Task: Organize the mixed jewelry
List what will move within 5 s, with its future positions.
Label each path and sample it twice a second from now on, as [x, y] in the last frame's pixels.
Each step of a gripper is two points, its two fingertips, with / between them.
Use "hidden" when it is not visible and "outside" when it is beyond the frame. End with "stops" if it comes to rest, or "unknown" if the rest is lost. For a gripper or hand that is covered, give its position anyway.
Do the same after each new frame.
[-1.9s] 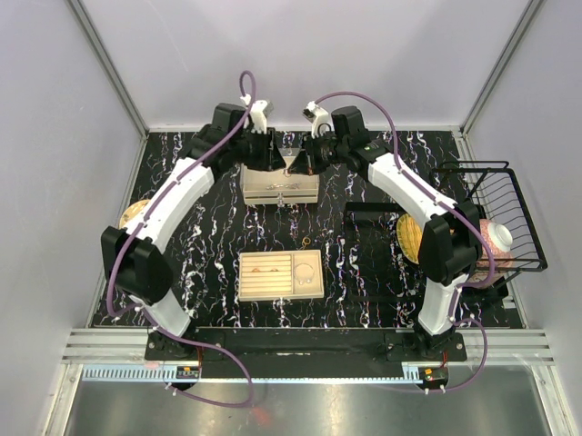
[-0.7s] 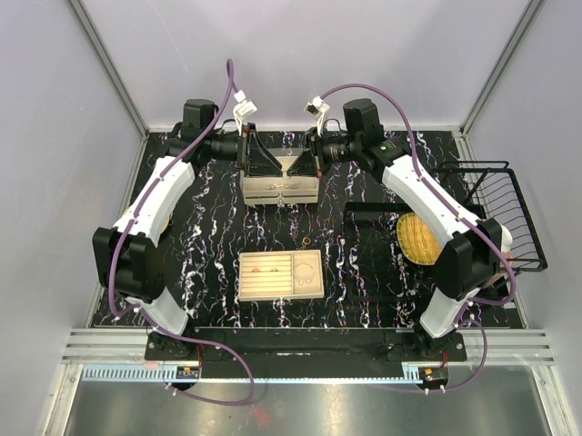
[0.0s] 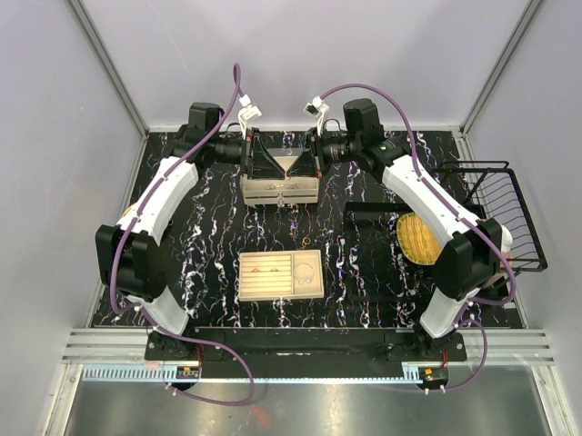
robot's left gripper: [285, 173]/[285, 175] [285, 175]/[285, 175] [288, 182]/[288, 183] [267, 202]/[267, 202] [259, 246]/[259, 247] [255, 267]/[255, 268] [256, 277]/[256, 278] [256, 277]/[256, 278] [256, 278]/[256, 279] [257, 280]/[257, 280] [255, 278]/[256, 285]
robot's right gripper: [287, 174]/[287, 174] [287, 174]/[287, 174] [289, 172]/[293, 168] [332, 152]/[340, 147] [347, 170]/[356, 164] stops

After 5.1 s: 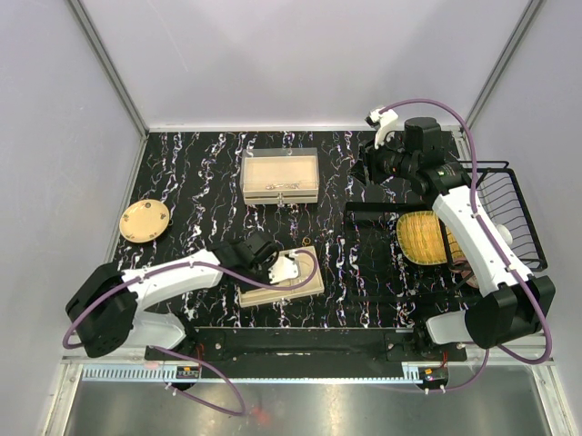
robot's left gripper: [254, 277]/[255, 285] [253, 257]/[256, 269] [225, 234]/[233, 247] [225, 253]/[233, 264] [223, 248]/[232, 259] [223, 249]/[234, 260] [219, 253]/[229, 264] stops
robot's right gripper: [349, 171]/[358, 165] [346, 175]/[356, 169] [317, 209]/[325, 200] [309, 227]/[315, 219] [306, 228]/[313, 218] [308, 225]/[314, 217] [306, 229]/[312, 221] [310, 237]/[315, 229] [308, 237]/[313, 230] [306, 239]/[311, 231] [307, 233]/[312, 226]

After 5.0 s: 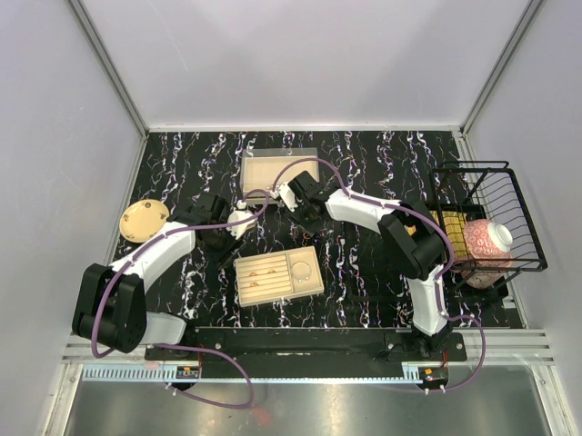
gold ring: [311, 234] [312, 233] [312, 233] [312, 233] [312, 233] [312, 233] [312, 233] [312, 233] [312, 233] [305, 228] [294, 218]
robot's left gripper: [219, 254]/[229, 264] [219, 254]/[228, 264] [218, 254]/[228, 264] [218, 254]/[227, 264] [218, 254]/[227, 264] [218, 254]/[227, 264] [218, 253]/[228, 264] [218, 254]/[228, 264] [218, 254]/[228, 264] [218, 253]/[228, 264] [234, 231]/[242, 239]
robot's right gripper: [308, 232]/[313, 225] [313, 228]/[317, 223] [306, 227]/[311, 221] [303, 229]/[308, 224] [305, 232]/[309, 227] [306, 235]/[310, 231] [305, 236]/[310, 231] [307, 238]/[311, 234] [306, 237]/[309, 233] [307, 234]/[307, 234] [300, 231]/[300, 231]

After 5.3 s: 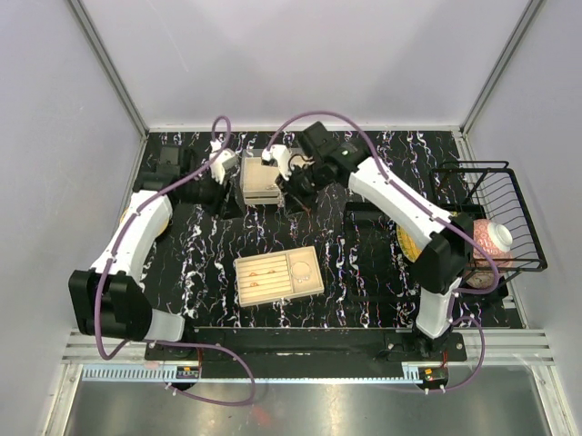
gold ring: [288, 213] [274, 197] [266, 186] stops
robot's left gripper: [237, 208]/[245, 215] [252, 168]/[256, 181] [250, 161]/[254, 182] [256, 166]/[257, 191] [262, 174]/[262, 190] [262, 175]/[261, 192] [262, 178]/[261, 194] [263, 175]/[263, 187] [265, 177]/[265, 187] stops
robot's right gripper: [287, 214]/[287, 214] [269, 176]/[269, 176] [267, 183]/[267, 183] [263, 183]/[263, 183] stops

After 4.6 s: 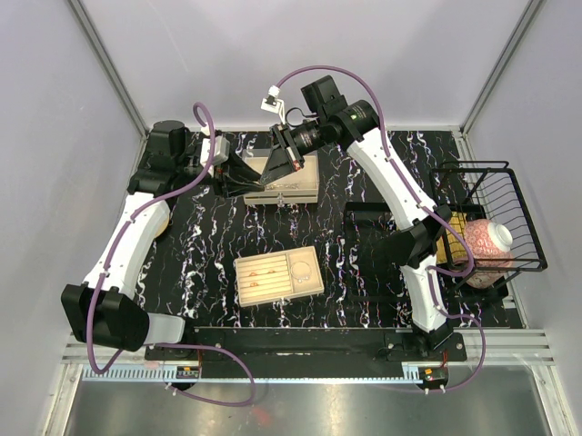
gold ring: [261, 187] [262, 186] [264, 184] [265, 183] [267, 182] [268, 181] [267, 181] [267, 181] [267, 181] [267, 181] [272, 192]
robot's left gripper: [265, 179]/[265, 187] [265, 182]/[265, 184] [265, 182]/[265, 183] [265, 185]/[265, 185] [264, 182]/[264, 182] [267, 183]/[267, 183] [267, 182]/[267, 182] [267, 183]/[267, 183] [267, 183]/[267, 183] [267, 182]/[267, 182] [256, 172]/[258, 180]
robot's right gripper: [260, 183]/[260, 183] [261, 183]/[261, 183] [261, 181]/[261, 181] [265, 175]/[267, 172] [271, 172]/[275, 165] [268, 177]/[271, 168] [266, 179]/[269, 172] [266, 179]/[268, 173] [266, 179]/[268, 174] [265, 179]/[265, 179] [270, 189]/[270, 189]

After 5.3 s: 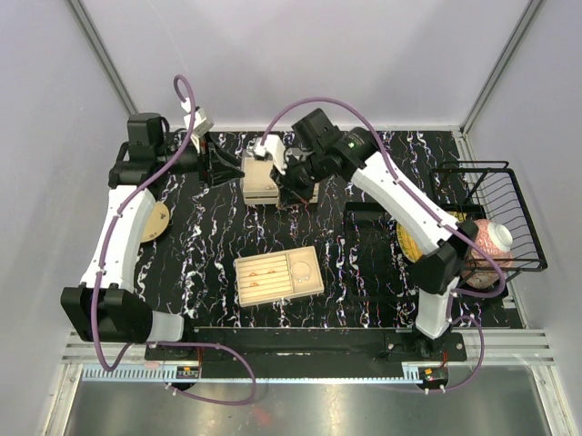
gold ring: [280, 206] hidden hidden hidden hidden hidden hidden hidden hidden hidden [276, 279]
robot's left gripper: [240, 163]/[244, 172] [224, 158]/[230, 165] [224, 168]/[230, 174] [224, 176]/[230, 183] [224, 178]/[230, 185] [224, 180]/[230, 186] [225, 181]/[230, 187] [225, 183]/[230, 189] [225, 185]/[230, 191] stops
robot's right gripper: [280, 205]/[280, 205] [285, 245]/[285, 245] [267, 255]/[267, 255] [265, 266]/[265, 266] [271, 277]/[271, 277] [272, 280]/[272, 280] [272, 280]/[272, 280] [272, 281]/[272, 281] [271, 282]/[271, 282] [272, 283]/[272, 281] [279, 283]/[279, 276]

